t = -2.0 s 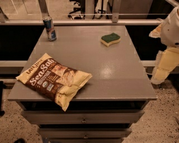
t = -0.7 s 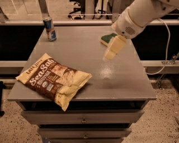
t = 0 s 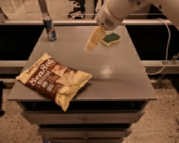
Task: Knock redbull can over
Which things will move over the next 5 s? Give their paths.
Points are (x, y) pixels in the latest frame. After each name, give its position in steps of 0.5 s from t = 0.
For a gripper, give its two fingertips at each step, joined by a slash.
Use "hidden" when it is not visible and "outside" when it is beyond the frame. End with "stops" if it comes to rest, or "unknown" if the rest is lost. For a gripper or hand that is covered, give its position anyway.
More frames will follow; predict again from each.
blue and silver Red Bull can: (50, 29) (50, 29) (50, 29) (50, 29) (50, 29) (50, 29) (50, 29) (50, 29) (50, 29) (52, 28) (60, 25)
robot gripper with yellow fingers: (87, 50)/(97, 22) (83, 46)/(94, 20) (75, 39)/(86, 17) (66, 34)/(76, 17) (59, 32)/(67, 17) (52, 33)/(60, 19) (45, 33)/(53, 19) (39, 32)/(48, 19) (39, 30)/(45, 21) (43, 27)/(46, 22) (52, 23)/(55, 19)

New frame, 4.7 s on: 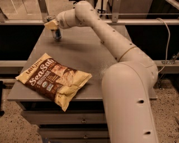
blue and silver Red Bull can: (54, 27) (63, 24) (70, 26) (75, 33) (73, 38) (69, 40) (66, 42) (63, 41) (63, 40) (63, 42) (63, 40)
robot gripper with yellow fingers: (46, 25)/(48, 21) (55, 22)/(58, 18) (62, 27)/(65, 22) (68, 35)/(70, 30) (66, 42)/(68, 36) (62, 46)/(64, 40) (59, 50)/(62, 39) (58, 53)/(62, 36) (58, 53)/(62, 35) (60, 52)/(64, 34) (64, 48)/(69, 30)

